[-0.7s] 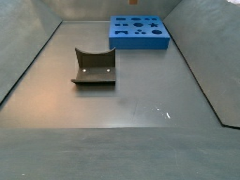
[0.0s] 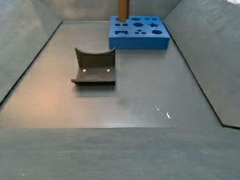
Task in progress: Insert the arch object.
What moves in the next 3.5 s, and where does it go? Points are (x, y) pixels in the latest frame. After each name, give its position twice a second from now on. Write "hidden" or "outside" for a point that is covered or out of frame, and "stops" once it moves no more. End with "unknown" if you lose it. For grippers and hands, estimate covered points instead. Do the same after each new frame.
brown arch peg: (123, 10) (124, 14) (124, 16) (124, 16) (122, 16) (121, 16) (120, 18) (119, 21)

